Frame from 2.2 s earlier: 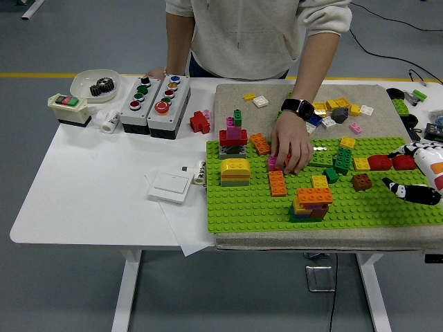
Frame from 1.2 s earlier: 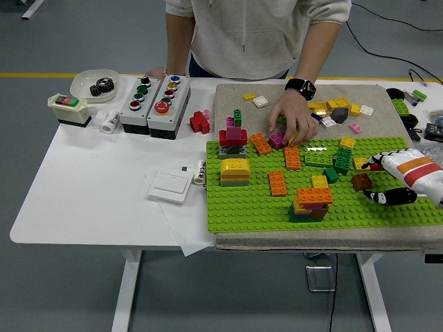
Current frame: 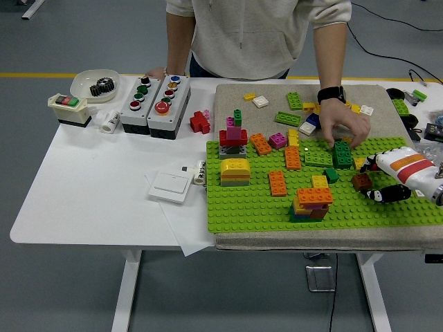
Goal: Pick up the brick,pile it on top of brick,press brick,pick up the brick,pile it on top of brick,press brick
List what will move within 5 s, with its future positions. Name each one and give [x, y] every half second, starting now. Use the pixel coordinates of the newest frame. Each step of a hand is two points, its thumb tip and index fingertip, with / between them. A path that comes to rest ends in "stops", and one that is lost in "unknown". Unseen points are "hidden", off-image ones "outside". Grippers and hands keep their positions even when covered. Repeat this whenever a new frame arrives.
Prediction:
brown square brick: [361, 182] [363, 184] [364, 185] [365, 177] [359, 164] [341, 164] [327, 181] [321, 190] stops
white five-fingered robot hand: [362, 192]/[361, 172] [363, 193]/[363, 175] [364, 193]/[363, 176] [364, 185]/[365, 168] [357, 172]/[359, 155] [339, 172]/[341, 154] [325, 188]/[326, 170] [319, 198]/[319, 179] [316, 199]/[317, 180] stops
human hand with watch on the right: [332, 145]/[351, 147] [312, 136]/[336, 140] [291, 95]/[307, 103] [305, 76]/[320, 80] [303, 82]/[325, 85] stops

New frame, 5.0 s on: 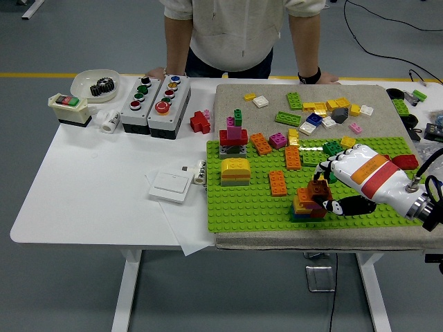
white five-fingered robot hand: [314, 198]/[316, 180] [315, 199]/[316, 180] [315, 199]/[315, 181] [315, 201]/[315, 182] [317, 202]/[312, 173] [318, 204]/[306, 162] [316, 211]/[306, 168] [316, 219]/[313, 187] [313, 220]/[312, 191] [315, 221]/[313, 193] [314, 221]/[312, 194]

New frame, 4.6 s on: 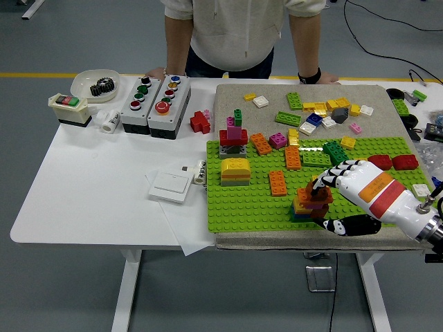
white five-fingered robot hand: [315, 221]/[313, 193] [314, 221]/[312, 195] [313, 221]/[311, 196] [312, 222]/[311, 197] [312, 223]/[311, 199] [311, 222]/[311, 199] [313, 223]/[314, 200] [312, 226]/[313, 202] [312, 227]/[312, 202] [317, 205]/[317, 180] [344, 158]/[350, 133]
human hand with watch on the right: [303, 82]/[325, 85] [303, 82]/[325, 85] [303, 82]/[325, 85] [303, 82]/[325, 85] [303, 82]/[325, 85] [283, 73]/[287, 77] [106, 75]/[115, 81] outside outside outside outside
human hand with bracelet on the left: [147, 75]/[152, 82] [147, 75]/[152, 82] [147, 75]/[152, 82] [147, 75]/[152, 82] [147, 75]/[152, 82] [144, 63]/[146, 69] outside outside outside outside outside

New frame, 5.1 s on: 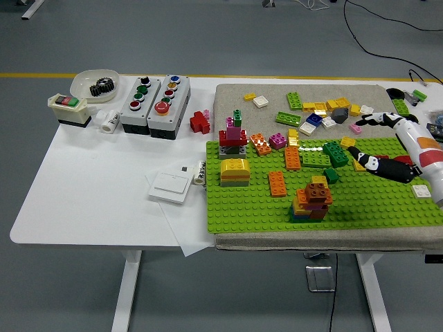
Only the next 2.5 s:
white five-fingered robot hand: [349, 149]/[356, 124] [376, 120]/[382, 102] [393, 109]/[383, 102] [407, 113]/[395, 107] [411, 111]/[397, 107] [415, 109]/[401, 106]

